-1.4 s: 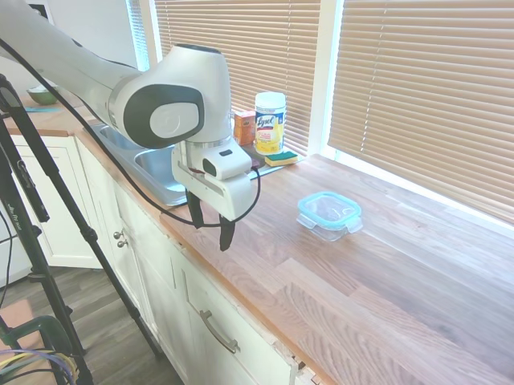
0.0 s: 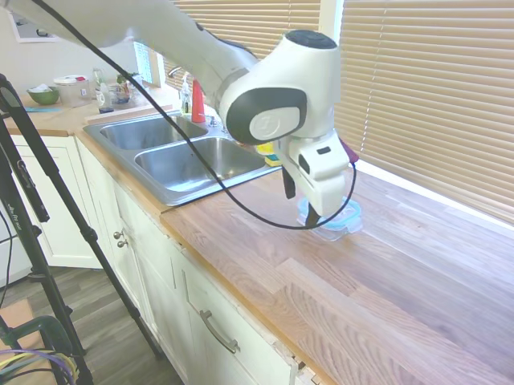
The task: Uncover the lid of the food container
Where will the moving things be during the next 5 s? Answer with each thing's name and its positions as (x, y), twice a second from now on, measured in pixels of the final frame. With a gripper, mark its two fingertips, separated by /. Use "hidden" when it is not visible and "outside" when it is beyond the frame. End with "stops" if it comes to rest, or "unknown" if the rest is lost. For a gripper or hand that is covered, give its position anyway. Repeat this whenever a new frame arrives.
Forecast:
clear lid with teal rim: (329, 211) (329, 211) (329, 211) (329, 211) (329, 211) (329, 211) (330, 209) (332, 204) (330, 197) (318, 181) (286, 168)
robot gripper: (290, 199)/(308, 229) (319, 201)/(333, 235) (337, 204)/(348, 238) (338, 206)/(348, 238) (339, 208)/(348, 238) (345, 214)/(351, 239) (351, 228)/(353, 234) (354, 222)/(356, 225) (356, 200)/(357, 203) (330, 167)/(332, 169) (290, 148)/(293, 149)

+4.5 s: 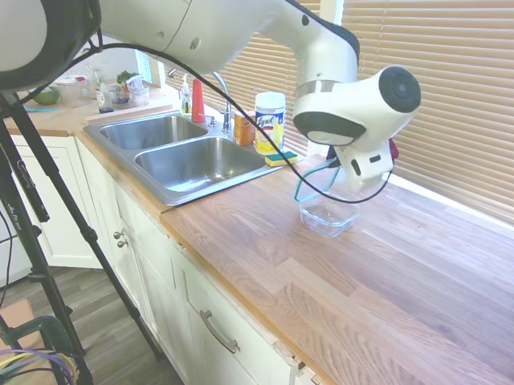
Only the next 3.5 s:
clear lid with teal rim: (317, 180) (283, 168) (290, 171) (297, 176) (285, 188) (272, 200) (268, 203) (270, 204)
robot gripper: (328, 164)/(330, 167) (288, 146)/(290, 148) (293, 149)/(295, 150) (299, 153)/(301, 155) (277, 168)/(280, 170) (255, 183)/(258, 185) (251, 192)/(253, 193) (248, 183)/(255, 190)

